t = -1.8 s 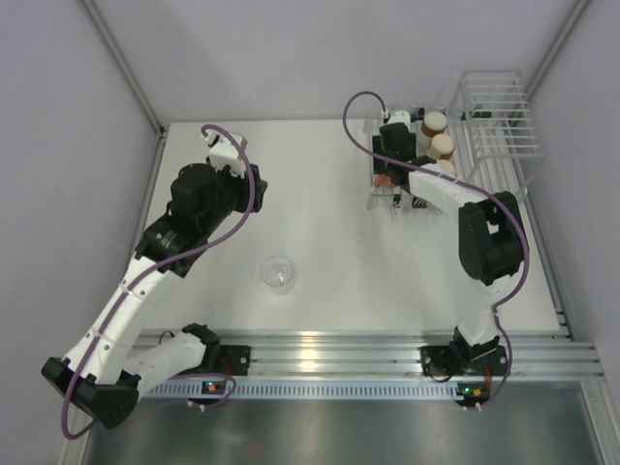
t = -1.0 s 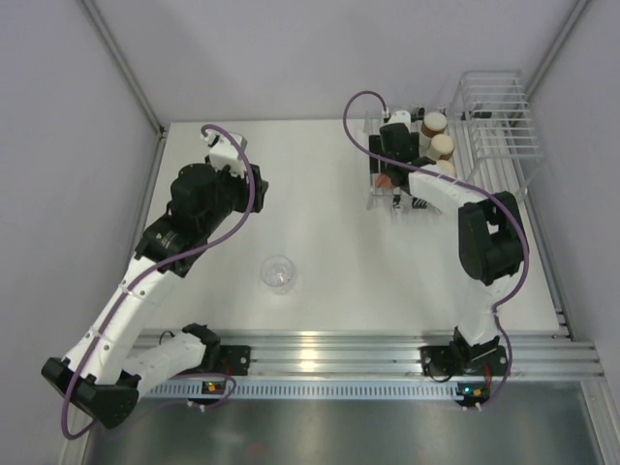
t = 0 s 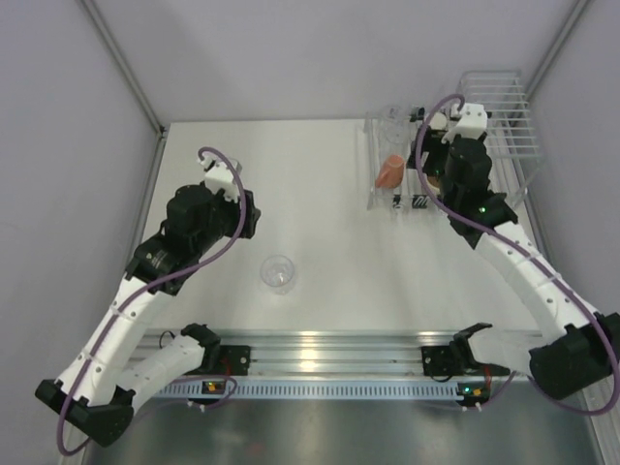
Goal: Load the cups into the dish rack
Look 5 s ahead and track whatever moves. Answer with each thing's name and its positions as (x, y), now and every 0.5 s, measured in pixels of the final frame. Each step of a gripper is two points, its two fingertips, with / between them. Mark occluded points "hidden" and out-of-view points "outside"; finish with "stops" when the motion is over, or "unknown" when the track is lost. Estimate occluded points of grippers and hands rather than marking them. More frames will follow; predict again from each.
clear plastic cup: (277, 274) (277, 274) (277, 274) (277, 274) (278, 273) (280, 270) (295, 242) (347, 192) (364, 176) (377, 177) (387, 180)
robot's left gripper: (237, 206)/(259, 212) (240, 238)/(269, 247) (257, 248)/(285, 255) (275, 257)/(302, 265) (280, 266)/(307, 274) (295, 275)/(297, 275) (307, 248)/(308, 248) (350, 197)/(350, 197) (358, 182)/(358, 182) (365, 186)/(365, 186) (386, 188)/(386, 188)
robot's right gripper: (414, 142)/(448, 145) (421, 164)/(456, 166) (420, 174)/(454, 176) (423, 174)/(458, 177) (423, 177)/(458, 180) (430, 176)/(466, 180) (432, 184)/(468, 189) (412, 184)/(441, 185) (409, 178)/(410, 179) (413, 174)/(407, 173) (400, 172)/(394, 170)

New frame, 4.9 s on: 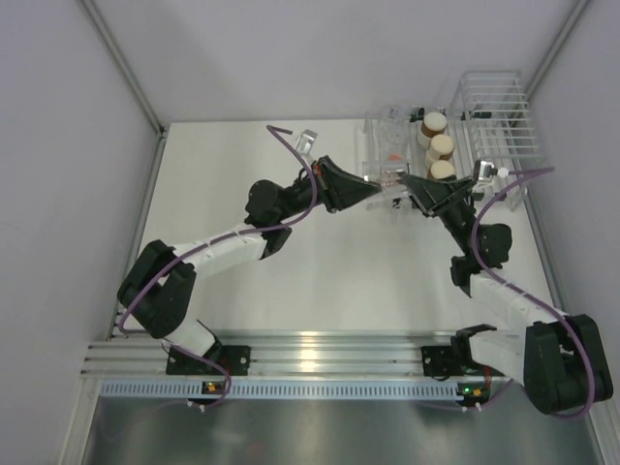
clear plastic cup: (386, 179) (391, 182) (397, 185) (408, 162) (413, 145) (414, 137) (418, 134) (421, 138) (421, 144) (420, 149) (419, 154)
robot's left gripper: (380, 186)/(380, 186) (388, 190)/(388, 190) (372, 186)/(383, 200) (324, 201)/(347, 217) (303, 211)/(328, 227) (297, 216)/(323, 232) stops
robot's right gripper: (404, 173)/(398, 172) (394, 170)/(391, 169) (396, 172)/(398, 164) (404, 131)/(425, 129) (394, 140)/(415, 144) (404, 124)/(426, 128) (408, 129)/(429, 133) (414, 130)/(437, 134) (416, 139)/(438, 142) (406, 149)/(429, 149) (403, 151)/(427, 151)

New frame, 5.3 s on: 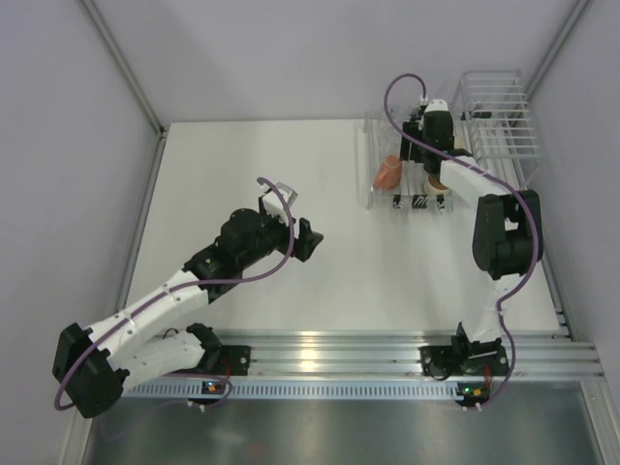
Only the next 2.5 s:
robot's left gripper: (296, 220)/(322, 236) (296, 220)/(322, 236) (296, 220)/(322, 236) (296, 220)/(322, 236) (291, 219)/(318, 234) (265, 198)/(297, 212)
robot's right gripper: (403, 151)/(426, 151) (402, 152)/(425, 152) (399, 153)/(426, 153) (398, 148)/(426, 147) (408, 125)/(443, 124) (450, 176)/(491, 179)

